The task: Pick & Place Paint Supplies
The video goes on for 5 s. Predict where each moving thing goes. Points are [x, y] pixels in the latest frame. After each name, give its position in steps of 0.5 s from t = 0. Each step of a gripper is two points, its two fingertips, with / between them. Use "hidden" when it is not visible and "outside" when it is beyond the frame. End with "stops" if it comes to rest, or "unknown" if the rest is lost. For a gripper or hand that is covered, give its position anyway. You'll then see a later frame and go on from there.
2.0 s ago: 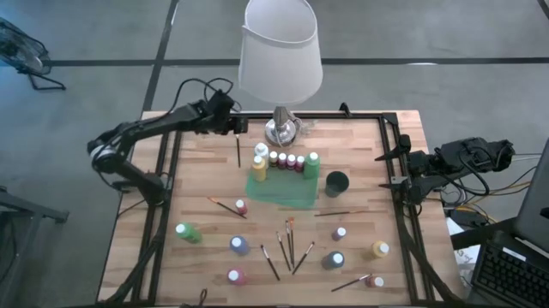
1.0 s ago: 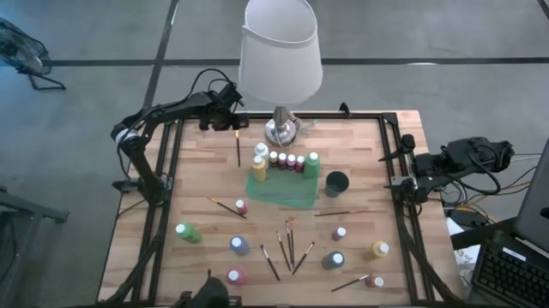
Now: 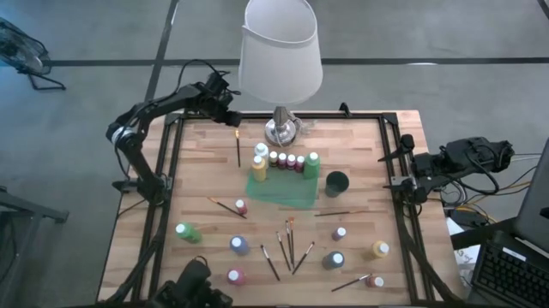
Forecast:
robot's left gripper: [229, 120]/[235, 122] [231, 127]/[237, 128] [233, 130]/[239, 133] [227, 122]/[232, 126] [223, 132]/[226, 136] [212, 169]/[211, 175] [212, 202]/[210, 205] [214, 232]/[212, 235] [222, 258]/[219, 260] [228, 264]/[218, 271] [231, 273]/[221, 280]

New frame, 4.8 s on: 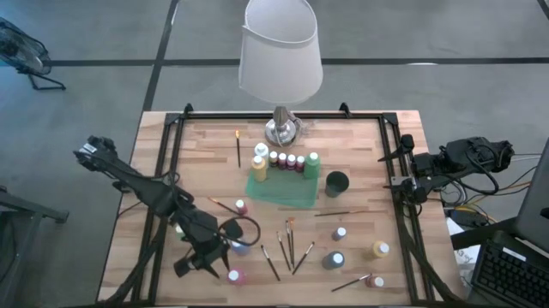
robot's left gripper: [229, 272]/[219, 279] [235, 271]/[225, 279] [240, 264]/[229, 273] [244, 259]/[235, 269] [252, 259]/[244, 271] [246, 261]/[241, 271] [247, 258]/[243, 268] [247, 258]/[242, 269] [240, 259]/[232, 275] [239, 263]/[231, 279] [238, 268]/[231, 284]

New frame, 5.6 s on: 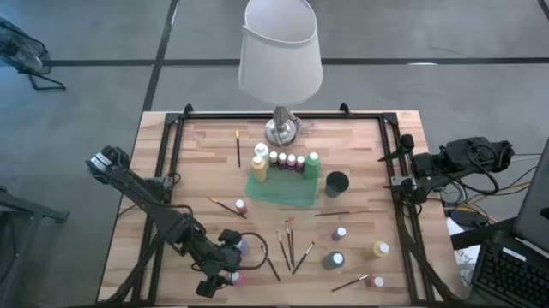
pink paint bottle: [238, 276] [238, 276] [242, 276] [243, 275] [244, 274] [257, 245] [272, 210] [262, 186] [259, 179] [259, 173] [260, 173]
robot's left gripper: [239, 270]/[233, 286] [239, 272]/[235, 280] [243, 269]/[241, 278] [246, 265]/[244, 274] [244, 266]/[242, 274] [251, 267]/[249, 276] [268, 201]/[271, 210] [259, 174]/[263, 181] [258, 166]/[262, 173] stops

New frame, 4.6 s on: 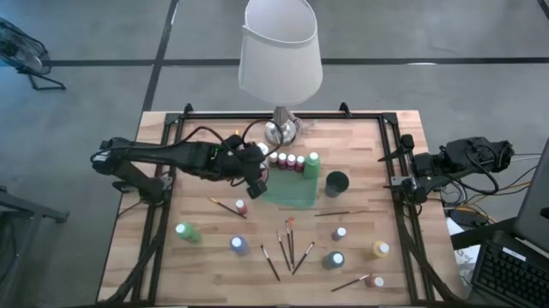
robot's left gripper: [260, 161]/[264, 167] [260, 162]/[263, 169] [256, 162]/[259, 168] [254, 164]/[257, 170] [254, 166]/[258, 173] [257, 167]/[261, 177] [249, 147]/[253, 161] [215, 112]/[225, 122] [212, 116]/[222, 118] [226, 122]/[235, 124] [230, 125]/[239, 126]

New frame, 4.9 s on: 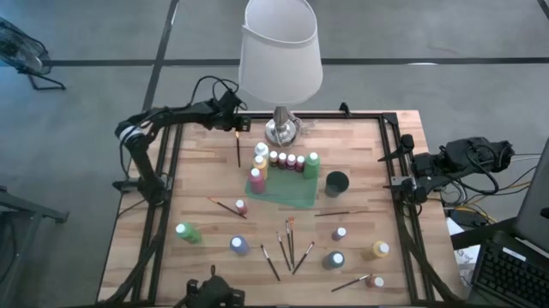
black paintbrush with orange bristles: [238, 149] [238, 149] [238, 149] [238, 149] [238, 149] [236, 148] [233, 145] [230, 143] stops
robot's left gripper: [231, 123]/[240, 124] [231, 126]/[240, 127] [232, 126]/[239, 127] [232, 128]/[240, 130] [232, 128]/[238, 129] [235, 128]/[237, 128] [240, 129]/[240, 129] [239, 119]/[239, 119] [227, 115]/[227, 115] [218, 118]/[218, 118] [228, 122]/[228, 122]

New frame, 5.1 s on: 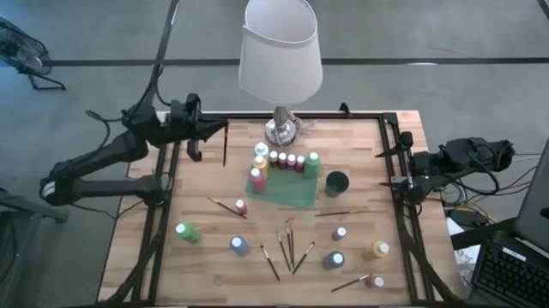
black paintbrush with orange bristles: [226, 143] [226, 132] [226, 122] [244, 129] [290, 136] [315, 138] [327, 143] [331, 137] [331, 139] [347, 139] [344, 151]
robot's left gripper: [227, 121]/[227, 121] [213, 96]/[213, 96] [227, 83]/[227, 83] [250, 110]/[250, 110] [299, 116]/[299, 116] [328, 122]/[328, 122] [336, 124]/[336, 124] [337, 125]/[337, 125] [337, 125]/[337, 126] [305, 93]/[309, 105] [294, 98]/[297, 110]
robot's right gripper: [377, 184]/[373, 159] [372, 165]/[371, 138] [368, 162]/[364, 135] [340, 168]/[334, 144] [327, 150]/[334, 126] [328, 137]/[341, 114] [329, 135]/[339, 117] [326, 126]/[329, 122] [328, 124]/[329, 124] [344, 125]/[344, 125] [342, 144]/[342, 144]

